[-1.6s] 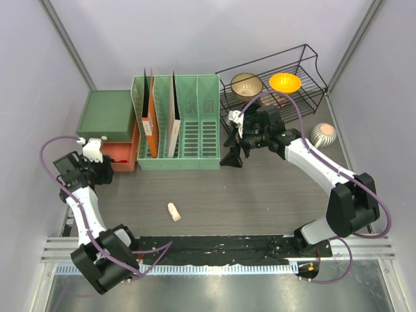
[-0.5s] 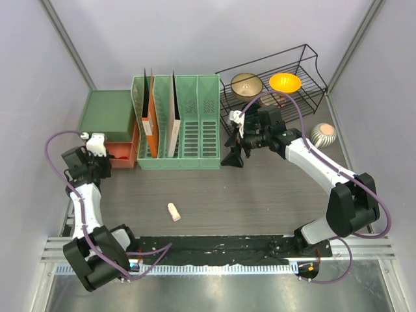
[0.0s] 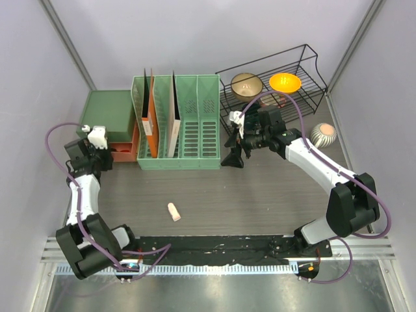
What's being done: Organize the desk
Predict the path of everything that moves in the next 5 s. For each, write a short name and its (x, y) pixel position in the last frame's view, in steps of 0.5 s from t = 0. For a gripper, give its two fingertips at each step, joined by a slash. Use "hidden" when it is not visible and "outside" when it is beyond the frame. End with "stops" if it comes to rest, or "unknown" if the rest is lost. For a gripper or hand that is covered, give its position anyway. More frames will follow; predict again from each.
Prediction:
robot's left gripper: (108, 158)/(112, 158) (109, 152)/(113, 152) (109, 149)/(115, 149) (107, 151)/(119, 152) (108, 162)/(126, 165) (108, 168)/(127, 171) (107, 160)/(125, 162) (110, 163)/(124, 164) (110, 160)/(122, 161) stops

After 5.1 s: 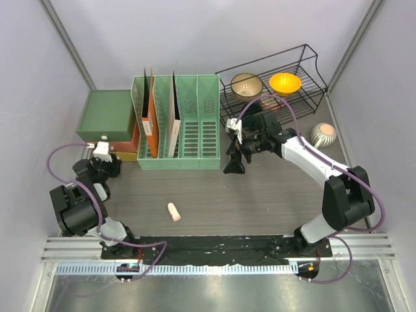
robot's left gripper: (113, 159)/(120, 160) (115, 159)/(120, 160) (117, 159)/(119, 160) (116, 161)/(122, 162) (116, 160)/(121, 161) (116, 159)/(120, 159) (117, 158)/(122, 158) (118, 157)/(121, 158) (119, 160)/(119, 160) (109, 164)/(110, 164) (97, 147)/(115, 151)

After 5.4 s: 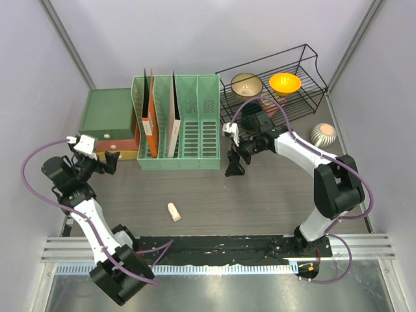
robot's left gripper: (95, 143)/(118, 152) (118, 133)/(138, 144) (126, 123)/(148, 135) (122, 121)/(143, 135) (120, 124)/(140, 139) (110, 118)/(132, 132) (113, 117)/(133, 130) (104, 118)/(126, 129) (101, 119)/(124, 130) (97, 118)/(120, 128) (87, 128)/(112, 135)

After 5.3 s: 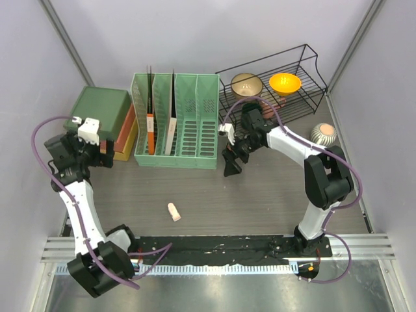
robot's left gripper: (89, 146)/(113, 151) (94, 168)/(116, 172) (90, 159)/(109, 165) (98, 165)/(117, 169) (91, 157)/(109, 160) (93, 155)/(108, 157) (94, 153)/(108, 155) (94, 152)/(107, 154) (97, 151)/(106, 153) (100, 153)/(105, 154) (96, 154)/(100, 155)
robot's right gripper: (224, 175)/(229, 161) (225, 161)/(235, 147) (232, 158)/(244, 143) (234, 161)/(245, 145) (234, 161)/(244, 145) (234, 161)/(243, 145) (235, 160)/(245, 144) stops

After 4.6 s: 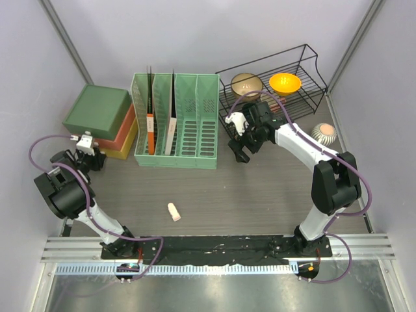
yellow drawer: (112, 144) (112, 144) (112, 144) (112, 144) (112, 144) (111, 143) (111, 143) (110, 143) (108, 147) (107, 153) (107, 156)
robot's left gripper: (100, 153)/(105, 155) (96, 154)/(100, 155) (95, 155)/(106, 158) (96, 153)/(107, 157) (95, 151)/(105, 154) (93, 150)/(104, 152) (98, 150)/(102, 151) (99, 151)/(103, 152) (97, 157)/(100, 158) (98, 163)/(101, 165) (97, 168)/(106, 172)
robot's right gripper: (238, 160)/(248, 145) (237, 161)/(247, 146) (237, 162)/(247, 147) (237, 164)/(247, 148) (237, 165)/(247, 149) (237, 166)/(246, 151) stops

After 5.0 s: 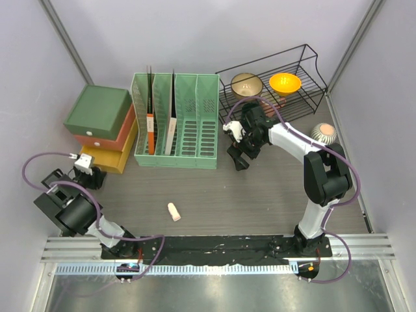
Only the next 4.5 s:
small pale pink highlighter: (174, 212) (174, 212) (174, 212) (174, 212) hidden hidden hidden (169, 172) (142, 168) (111, 162)
robot's left gripper: (97, 168)/(106, 172) (93, 174)/(109, 181) (93, 172)/(111, 184) (135, 164)/(143, 187) (170, 186)/(162, 209) (177, 204)/(165, 221) (178, 208)/(175, 214) (174, 184)/(174, 188) (137, 169)/(140, 172) (111, 164)/(115, 165)
robot's right gripper: (237, 169)/(246, 155) (237, 169)/(246, 154) (238, 165)/(248, 151) (233, 158)/(244, 144) (232, 160)/(243, 146) (232, 160)/(243, 147) (232, 162)/(244, 149) stops

